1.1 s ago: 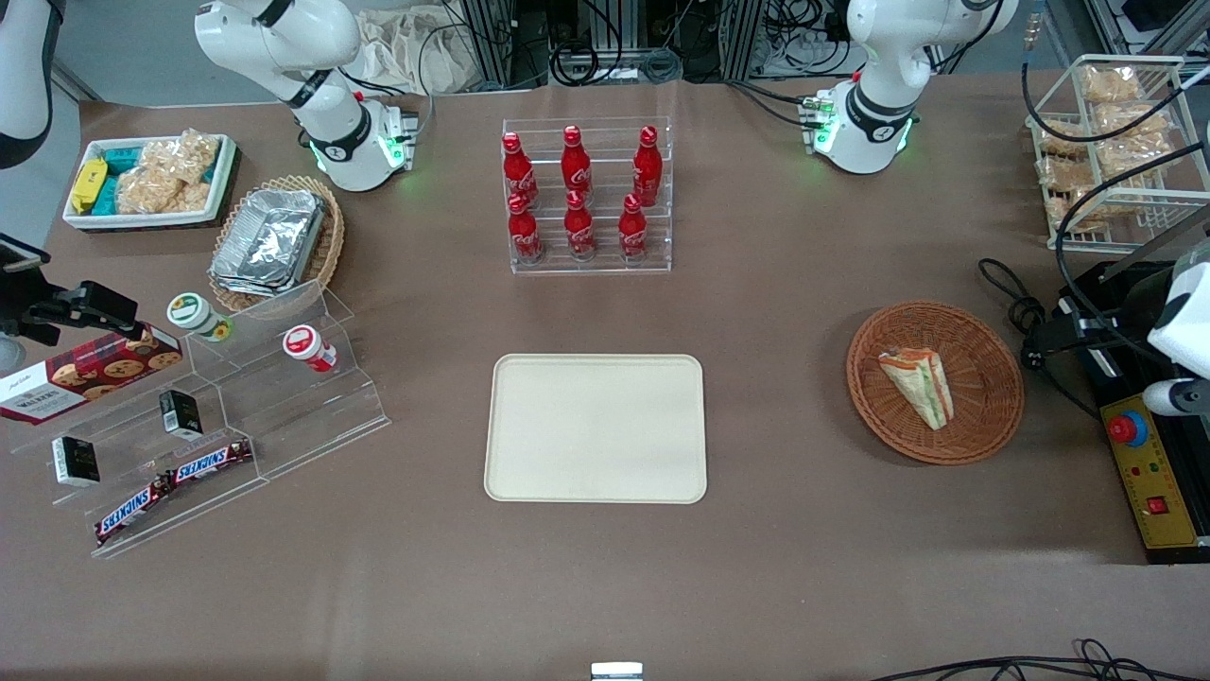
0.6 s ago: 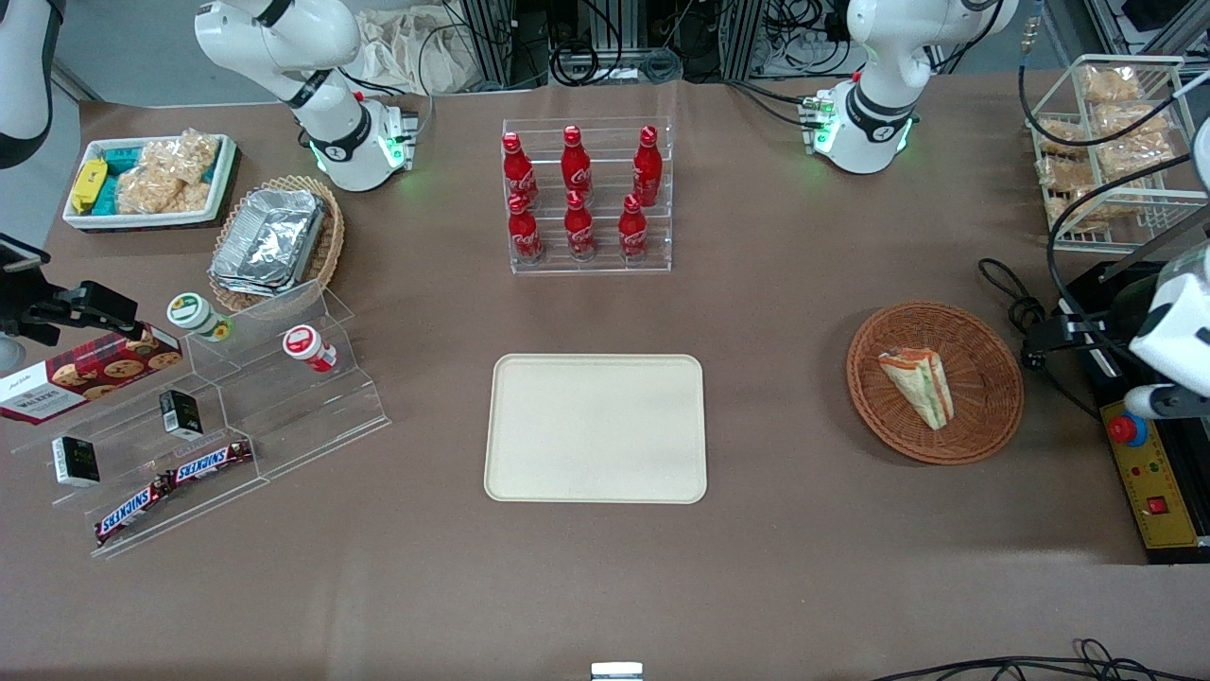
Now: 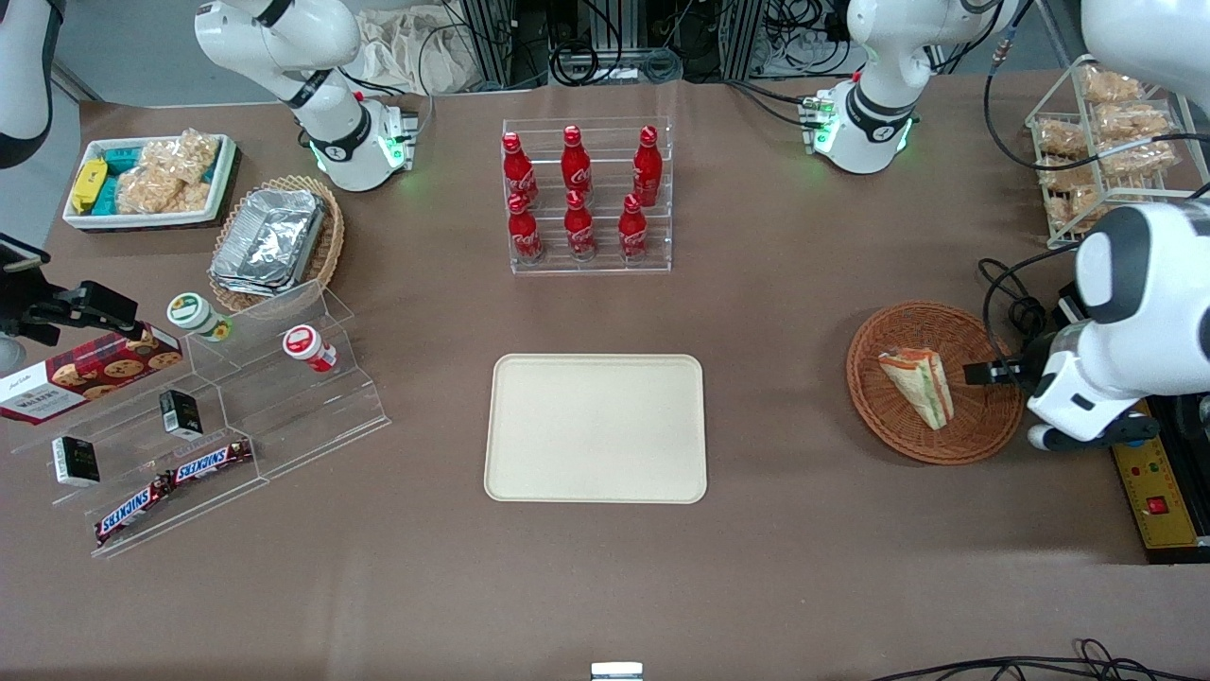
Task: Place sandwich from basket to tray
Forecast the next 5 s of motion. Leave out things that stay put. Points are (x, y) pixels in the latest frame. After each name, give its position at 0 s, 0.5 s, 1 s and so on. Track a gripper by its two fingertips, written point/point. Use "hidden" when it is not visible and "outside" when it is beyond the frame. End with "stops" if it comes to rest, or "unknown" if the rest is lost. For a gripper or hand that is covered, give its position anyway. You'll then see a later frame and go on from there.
wrapped triangular sandwich: (919, 384) (919, 384) (919, 384) (938, 378) (982, 363) (919, 363) hidden hidden hidden hidden (671, 418)
gripper: (971, 379)/(1033, 369) (930, 401)/(978, 378) (912, 401)/(954, 378) (921, 392)/(934, 385) (983, 368)/(994, 363) (938, 364)/(948, 361) (752, 401)/(761, 401) (682, 413)/(690, 414) (662, 421)/(682, 423) (683, 420)/(740, 417) (859, 399)/(928, 390)

